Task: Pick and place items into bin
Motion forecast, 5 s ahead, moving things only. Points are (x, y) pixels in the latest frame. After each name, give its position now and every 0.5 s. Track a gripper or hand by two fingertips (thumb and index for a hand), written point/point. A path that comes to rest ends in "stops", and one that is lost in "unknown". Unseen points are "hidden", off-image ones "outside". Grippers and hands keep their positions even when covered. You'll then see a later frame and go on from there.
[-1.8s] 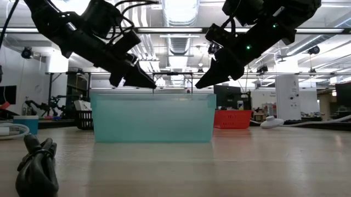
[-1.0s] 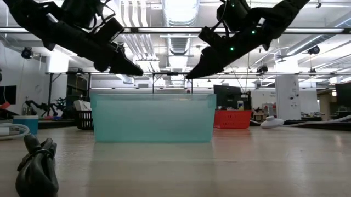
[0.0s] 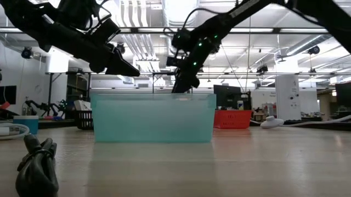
bundled light grey cable: hidden hidden hidden hidden hidden hidden hidden (167, 87) (170, 73) (175, 61) (180, 52)
human hand on the right: outside (329, 0)/(272, 27) (324, 1)/(242, 58) (287, 10)/(213, 64) (301, 30)/(241, 89) (335, 28)/(301, 90) (350, 22)/(325, 67) outside outside outside outside
robot's left gripper: (138, 72)/(138, 73) (137, 73)/(137, 74) (137, 73)/(137, 75) (137, 73)/(137, 75) (137, 73)/(137, 75) (137, 74)/(136, 75) (137, 72)/(137, 74) (137, 72)/(137, 73) (137, 72)/(138, 73) (138, 70)/(139, 71) (141, 66)/(141, 66)
robot's right gripper: (173, 97)/(172, 95) (174, 111)/(173, 110) (174, 116)/(172, 116) (172, 116)/(169, 115) (174, 121)/(171, 120) (180, 123)/(180, 123) (182, 114)/(182, 114) (176, 88)/(176, 88) (176, 76)/(176, 76) (180, 66)/(180, 66) (182, 64)/(182, 64)

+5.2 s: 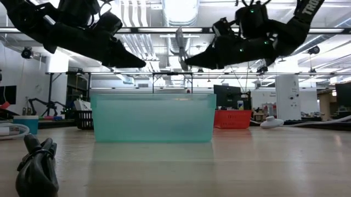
bundled light grey cable: (182, 50) (182, 55) (180, 54) (180, 54) (180, 55) (178, 57) (171, 62) (164, 77) (158, 92) (154, 101) hidden
robot's left gripper: (144, 65)/(144, 64) (155, 60)/(155, 61) (161, 46)/(163, 45) (175, 48)/(177, 46) (177, 49)/(178, 48) (178, 50)/(178, 50) (171, 55)/(171, 55) (156, 81)/(156, 81) (148, 93)/(147, 93) (149, 93)/(145, 94) (148, 91)/(141, 91)
robot's right gripper: (184, 62)/(184, 62) (183, 68)/(183, 68) (183, 69)/(183, 69) (185, 71)/(185, 71) (185, 71)/(185, 71) (188, 78)/(186, 77) (189, 79)/(185, 79) (188, 82)/(186, 81) stops

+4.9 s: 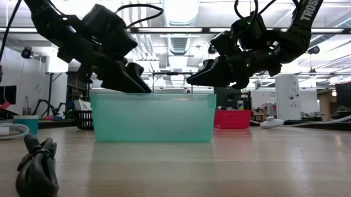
bundled white USB cable: (10, 131) (10, 131) (10, 131) (9, 131) (7, 130) (24, 118) (70, 90) (116, 61) (151, 41) (168, 34) (173, 33)
robot's left gripper: (149, 92)/(143, 92) (131, 86)/(126, 77) (63, 81)/(69, 68) (12, 105)/(21, 99) outside outside outside (107, 74)/(106, 73) (153, 39)/(152, 39) (171, 25)/(171, 25) (177, 23)/(177, 23)
robot's right gripper: (188, 82)/(186, 81) (187, 81)/(185, 80) (186, 78)/(183, 77) (186, 79)/(183, 77) (186, 80)/(184, 77) (186, 79)/(184, 77) (186, 80)/(184, 78) (184, 75)/(182, 72) (180, 53)/(178, 51) (178, 48)/(175, 45) (176, 52)/(176, 49)

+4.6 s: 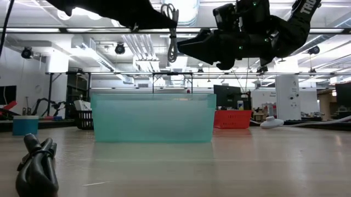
bundled white USB cable: (172, 33) (173, 32) (175, 32) (174, 35) (172, 44) (166, 57) (167, 68) (162, 52) (162, 61) hidden hidden
robot's left gripper: (173, 25)/(173, 25) (177, 23)/(177, 23) (177, 23)/(177, 24) (176, 29)/(176, 29) (167, 49)/(167, 51) (151, 58)/(149, 60) (136, 67)/(130, 70) (123, 76)/(115, 80) (119, 68)/(112, 71) (117, 70)/(109, 73) (117, 69)/(108, 73)
robot's right gripper: (177, 48)/(175, 45) (176, 52)/(176, 49) (176, 51)/(175, 50) (176, 54)/(176, 54) (175, 62)/(175, 62) (173, 73)/(173, 73) (179, 80)/(179, 80) (177, 65)/(177, 65) (178, 73)/(178, 73) (173, 104)/(173, 104) (174, 98)/(174, 101)

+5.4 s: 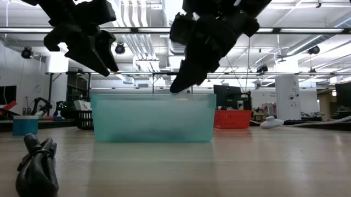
bundled black cable: (37, 166) (37, 166) (37, 166) (37, 166) (37, 166) (37, 166) (37, 166) (37, 166) (37, 166) (37, 166) (53, 148)
robot's left gripper: (116, 70)/(107, 73) (114, 72)/(106, 73) (129, 78)/(119, 78) (142, 61)/(127, 51) (134, 67)/(115, 53) (142, 54)/(118, 34) (115, 62)/(74, 36) (85, 126)/(28, 117) (66, 133)/outside (57, 122)/outside (70, 139)/(14, 143)
robot's right gripper: (173, 87)/(172, 90) (201, 52)/(201, 53) (243, 25)/(241, 26) (253, 23)/(251, 23) (249, 20)/(248, 20) (248, 28)/(246, 28) (246, 33)/(245, 34) (246, 38)/(244, 38) stops

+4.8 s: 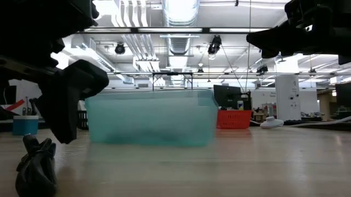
bundled black cable: (36, 166) (79, 121) (121, 76) (164, 31) (169, 67) (167, 80) (164, 87) (161, 90) hidden hidden hidden
robot's left gripper: (66, 136)/outside (59, 141)/(28, 144) (39, 98)/(33, 97) (137, 38)/(137, 38) (155, 73)/(156, 73) (153, 80)/(154, 79) (152, 87)/(154, 86) (147, 91)/(149, 90) (145, 97)/(153, 95) (136, 72)/(135, 63) (118, 80)/(111, 70)

